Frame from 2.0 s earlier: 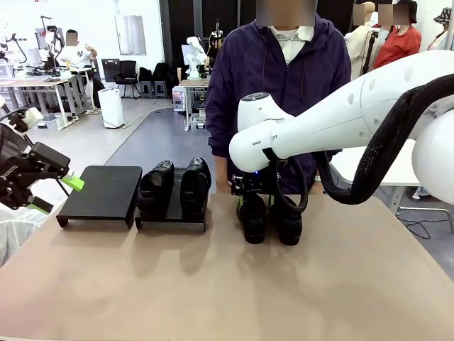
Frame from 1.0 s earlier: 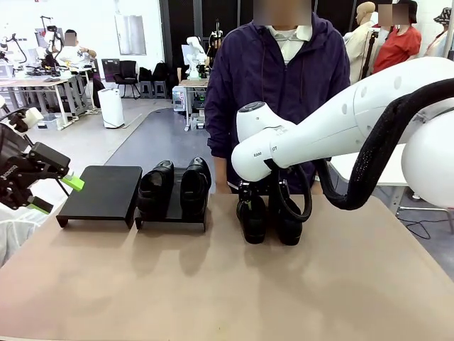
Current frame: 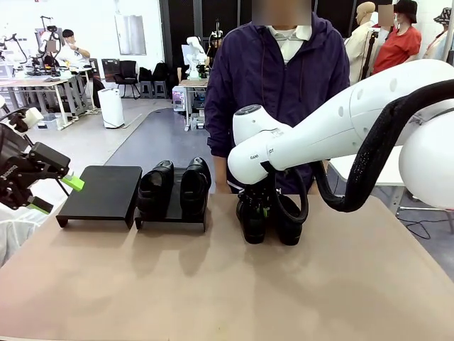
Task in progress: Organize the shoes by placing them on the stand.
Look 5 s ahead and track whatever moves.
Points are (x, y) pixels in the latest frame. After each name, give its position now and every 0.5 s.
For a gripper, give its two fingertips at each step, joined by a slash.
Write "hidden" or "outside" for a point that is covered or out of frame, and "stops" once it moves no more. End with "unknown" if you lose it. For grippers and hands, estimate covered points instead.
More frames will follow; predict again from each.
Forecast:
black leather shoe: (252, 217) (249, 210) (248, 200) (263, 240) (266, 240) (243, 277) (206, 306) (192, 301) (190, 298) stops
robot's right gripper: (267, 214)/(261, 214) (261, 211)/(260, 211) (262, 194)/(261, 194) (279, 229)/(278, 229) (282, 231)/(280, 231) (268, 280)/(266, 280) (223, 307)/(222, 306) (204, 305)/(203, 305) (203, 300)/(195, 298) (214, 295)/(186, 288) (271, 260)/(229, 247)

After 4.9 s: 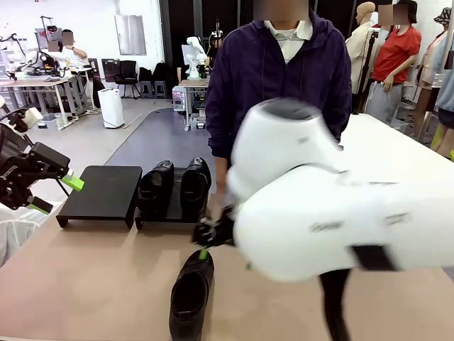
robot's left gripper: (78, 188)/(50, 208) (78, 188)/(50, 208) (78, 188)/(50, 208) (78, 188)/(50, 208) (78, 188)/(50, 208) (167, 239)/(129, 240) (211, 273)/(169, 261) (224, 293)/(184, 278) (233, 332)/(197, 312) outside/(200, 324) (231, 340)/(203, 324)
robot's right gripper: (250, 266)/(208, 254) (378, 245)/(338, 236) (398, 241)/(359, 231) stops

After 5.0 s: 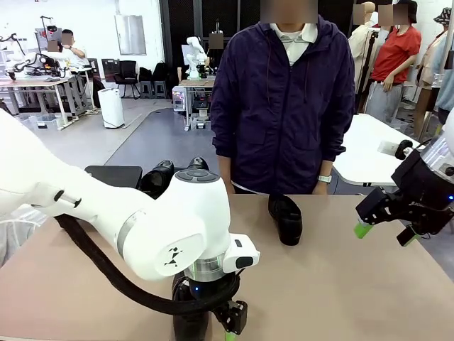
black leather shoe: (192, 297) (189, 298) (188, 287) (188, 274) (186, 256) (183, 239) (117, 205) (70, 191) (69, 186) (72, 178) (84, 178)
robot's left gripper: (231, 340)/(203, 324) (220, 333)/(209, 327) (215, 332)/(212, 330) (206, 309)/(204, 308) (177, 291)/(175, 288) (175, 292)/(174, 289) (108, 231)/(107, 229) (54, 225)/(53, 224) (58, 222)/(57, 221) (70, 202)/(69, 201) (84, 197)/(83, 196)

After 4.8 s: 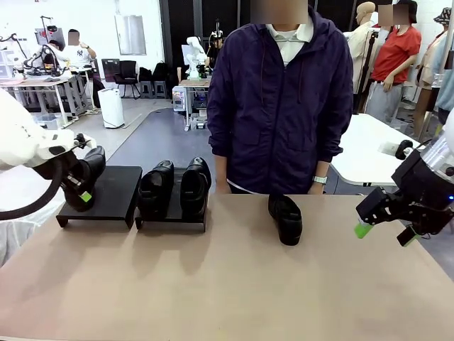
robot's left gripper: (85, 199)/(84, 198) (85, 199)/(83, 198) (83, 204)/(82, 203) (86, 203)/(79, 197) (73, 183)/(56, 171) (45, 196)/(30, 183) outside (5, 226)/(2, 213) stops
robot's right gripper: (397, 242)/(358, 233) (397, 242)/(358, 233) (397, 242)/(358, 233) (397, 242)/(358, 233) (397, 242)/(358, 233) (397, 242)/(358, 233) (397, 242)/(358, 233) (397, 242)/(358, 233) (397, 242)/(358, 233) (376, 226)/(338, 219) (323, 210)/(291, 209)

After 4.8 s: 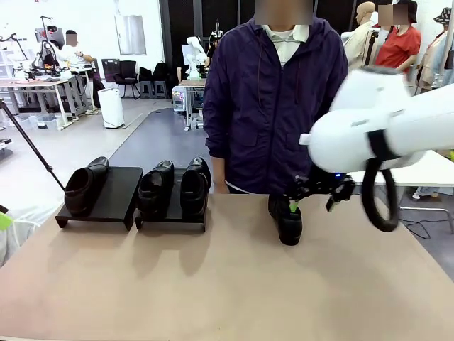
black leather shoe: (286, 218) (286, 218) (286, 218) (286, 218) (286, 218) (286, 218) (289, 218) (300, 230) (295, 266) (278, 282) (272, 276)
robot's right gripper: (328, 210)/(295, 208) (320, 209)/(288, 208) (294, 202)/(266, 203) (283, 215)/(257, 216) (282, 214)/(258, 215) (278, 216)/(266, 216) (278, 214)/(277, 214) (298, 219)/(296, 219) (281, 262)/(279, 263) (265, 274)/(264, 274) (266, 271)/(265, 271)

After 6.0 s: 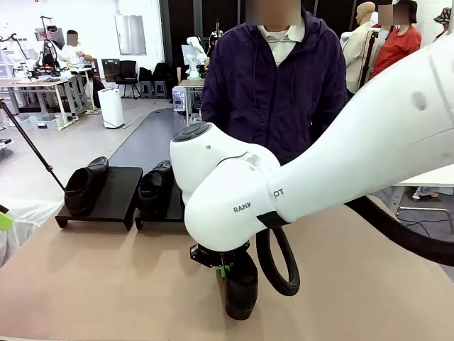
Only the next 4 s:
robot's left gripper: (6, 226)/(3, 214) (6, 226)/(3, 214) (6, 226)/(3, 214) (6, 226)/(3, 214) (6, 226)/(3, 214) (6, 226)/(3, 214) (6, 226)/(3, 214) (38, 215)/(34, 201) (210, 253)/(179, 239)
robot's right gripper: (227, 273)/(226, 273) (225, 273)/(217, 274) (262, 245)/(234, 248) (362, 236)/(332, 230) (408, 254)/(388, 236) stops

